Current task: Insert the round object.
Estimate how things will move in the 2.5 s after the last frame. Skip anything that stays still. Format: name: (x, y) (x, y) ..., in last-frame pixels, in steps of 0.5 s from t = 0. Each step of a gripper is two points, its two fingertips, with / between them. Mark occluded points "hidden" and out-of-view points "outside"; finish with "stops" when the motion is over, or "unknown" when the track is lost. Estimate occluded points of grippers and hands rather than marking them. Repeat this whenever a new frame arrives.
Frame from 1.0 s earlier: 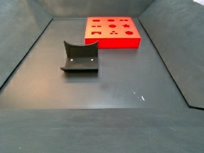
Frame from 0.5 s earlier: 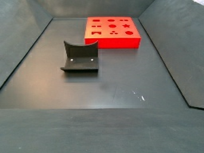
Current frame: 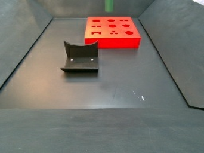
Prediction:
green cylinder peg: (109, 3) (112, 8) (114, 13) (114, 17) (114, 21) (113, 23)
robot gripper: outside outside (110, 11)/(119, 12) (110, 14)/(119, 15) (109, 19)/(118, 19) (109, 21)/(118, 21)

